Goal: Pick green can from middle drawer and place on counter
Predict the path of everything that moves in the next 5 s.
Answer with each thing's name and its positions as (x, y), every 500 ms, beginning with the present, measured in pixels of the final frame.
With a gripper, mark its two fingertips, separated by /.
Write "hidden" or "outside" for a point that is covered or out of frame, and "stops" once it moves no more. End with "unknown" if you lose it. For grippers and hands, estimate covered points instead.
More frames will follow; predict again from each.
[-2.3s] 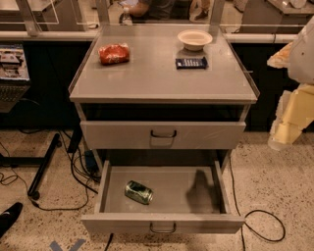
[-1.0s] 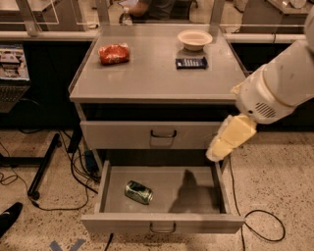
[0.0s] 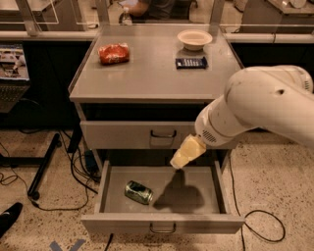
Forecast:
robot gripper with yellow fingers: (174, 166)/(200, 117) (175, 168)/(203, 121) (166, 184)/(198, 134) (153, 202)/(186, 149) (142, 207)/(174, 154) (134, 208)/(167, 155) (133, 208)/(167, 157) (133, 205)/(167, 161) (132, 201)/(167, 167) (131, 201)/(166, 169) (128, 200)/(162, 169)

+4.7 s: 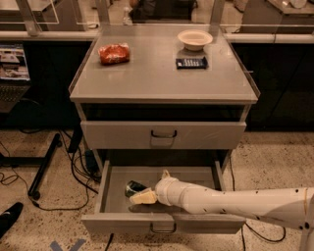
robot gripper with yellow fingers: (130, 201)/(165, 170) (127, 199)/(160, 169) (123, 197)/(156, 167) (121, 197)/(152, 168) (119, 199)/(151, 170) (118, 200)/(150, 173) (117, 202)/(150, 175) (121, 197)/(142, 179) (123, 193)/(138, 180) (124, 192)/(136, 181) (127, 192)/(139, 180)

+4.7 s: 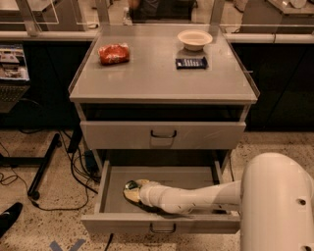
green can: (137, 191) (142, 191) (147, 191) (154, 191) (160, 189) (168, 182) (179, 168) (187, 147) (201, 126) (203, 125) (213, 103)
robot gripper with yellow fingers: (124, 191)/(136, 181) (129, 192)/(141, 180) (134, 192)/(147, 179) (140, 193)/(154, 178) (147, 192)/(161, 176) (154, 186)/(169, 169) (164, 172)/(179, 154) (172, 155)/(187, 132) (183, 137)/(199, 110) (184, 135)/(201, 108) (193, 115)/(212, 86)

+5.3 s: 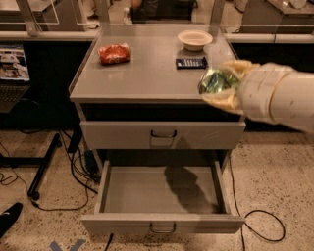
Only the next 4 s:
green can: (222, 83) (232, 50) (229, 37) (220, 35) (214, 39) (205, 50) (200, 53) stops
robot gripper with yellow fingers: (202, 97)/(222, 65) (212, 63)/(231, 32) (210, 48)/(229, 20) (203, 45)/(222, 19) (200, 48)/(217, 24) (191, 58)/(211, 36) (187, 61)/(209, 42) (187, 61)/(209, 40) (186, 61)/(210, 36)

